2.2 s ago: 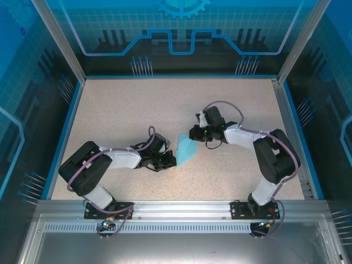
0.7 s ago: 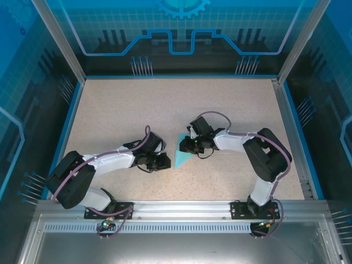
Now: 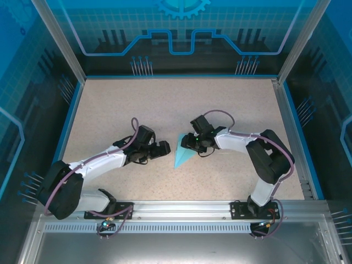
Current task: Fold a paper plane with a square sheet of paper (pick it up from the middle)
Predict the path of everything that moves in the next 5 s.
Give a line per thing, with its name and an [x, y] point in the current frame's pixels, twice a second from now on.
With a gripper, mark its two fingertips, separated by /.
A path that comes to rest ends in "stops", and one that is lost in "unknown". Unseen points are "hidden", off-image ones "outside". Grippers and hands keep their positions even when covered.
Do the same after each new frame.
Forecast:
light blue folded paper: [185, 148] [185, 148] [184, 148] [183, 141] [179, 130] [179, 128] [175, 130] hidden [164, 137] [164, 139] [164, 142]
robot's left gripper: [151, 155]/[167, 150] [152, 152]/[168, 147] [151, 154]/[167, 148] [156, 152]/[170, 145] [171, 144]/[178, 137] [175, 139]/[177, 137] [172, 142]/[172, 142] [161, 138]/[161, 137] [157, 143]/[157, 143] [162, 141]/[177, 144] [133, 148]/[151, 141]
robot's right gripper: [184, 145]/[191, 148] [180, 147]/[185, 149] [177, 148]/[181, 150] [178, 145]/[178, 146] [176, 133]/[176, 134] [175, 129]/[175, 130] [179, 132]/[185, 137] [201, 135]/[214, 140] [211, 142]/[226, 147] [213, 144]/[228, 148] [169, 145]/[182, 146]

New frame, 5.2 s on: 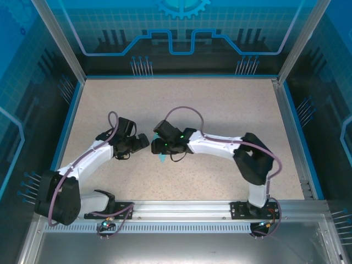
light blue folded paper: [164, 143] [165, 142] [175, 145] [185, 148] [185, 148] [184, 147] [184, 147] [184, 147] [184, 147] [186, 147] [187, 147]
robot's left gripper: [127, 152]/[144, 143] [123, 153]/[139, 142] [127, 152]/[142, 142] [134, 152]/[150, 142] [151, 150]/[164, 143] [166, 156]/[174, 150] [171, 156]/[178, 150] [173, 155]/[181, 149] [175, 156]/[182, 150] [180, 151]/[180, 151] [181, 152]/[181, 152]
robot's right gripper: [155, 149]/[165, 149] [153, 153]/[162, 153] [174, 162]/[183, 159] [182, 151]/[191, 149] [183, 150]/[191, 151] [185, 150]/[192, 152] [186, 149]/[192, 151] [186, 149]/[192, 151] [186, 149]/[192, 151] [187, 150]/[195, 151] [187, 152]/[198, 146]

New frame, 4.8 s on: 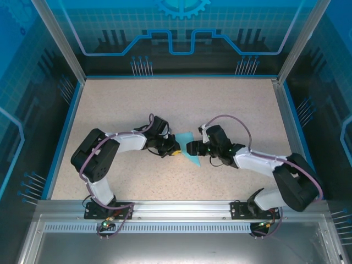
robot's left gripper: [180, 152]/[180, 152] [181, 151]/[181, 151] [181, 151]/[181, 151] [180, 151]/[180, 151] [170, 144]/[176, 140] [164, 147]/[170, 142] [169, 150]/[175, 146] [174, 150]/[179, 146] [176, 150]/[181, 147] [178, 148]/[181, 146] [182, 147]/[185, 146]
robot's right gripper: [188, 146]/[199, 145] [191, 160]/[200, 152] [184, 157]/[190, 151] [183, 152]/[185, 149] [187, 151]/[187, 151] [188, 147]/[188, 147] [186, 150]/[186, 150] [187, 149]/[187, 149] [188, 147]/[188, 147] [191, 151]/[191, 151] [193, 151]/[193, 151]

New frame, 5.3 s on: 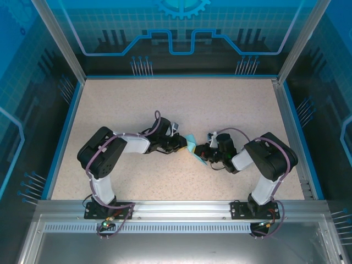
robot's left gripper: [186, 146]/[188, 146] [187, 147]/[188, 147] [188, 147]/[188, 147] [188, 147]/[188, 147] [188, 147]/[189, 147] [188, 147]/[189, 147] [188, 147]/[189, 147] [189, 145]/[190, 144] [188, 145]/[190, 144] [192, 148]/[193, 147] [193, 150]/[194, 150]
robot's right gripper: [193, 151]/[193, 151] [193, 151]/[193, 151] [193, 150]/[193, 150] [192, 150]/[192, 150] [193, 149]/[196, 151] stops

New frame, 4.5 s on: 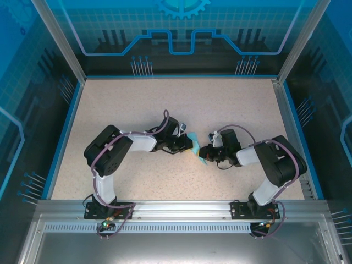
robot's right gripper: [198, 154]/[198, 154] [197, 153]/[197, 153] [197, 153]/[197, 153] [197, 153]/[197, 153] [200, 156]/[200, 157] [200, 156]/[201, 157] [203, 158]/[203, 159] [199, 151]/[201, 151] [199, 158]/[200, 158] [201, 159]/[202, 159] [202, 161]/[203, 161]

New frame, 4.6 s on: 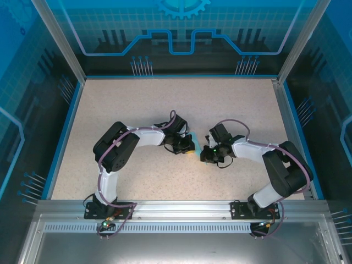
robot's left gripper: [193, 151]/[193, 151] [193, 151]/[193, 151] [193, 151]/[193, 151] [193, 151]/[193, 151] [192, 150]/[193, 150] [189, 142]/[190, 142] [187, 139]/[189, 138] [186, 138]/[187, 138] [184, 137]/[185, 137] [183, 136]/[184, 136] [177, 131]/[178, 131]

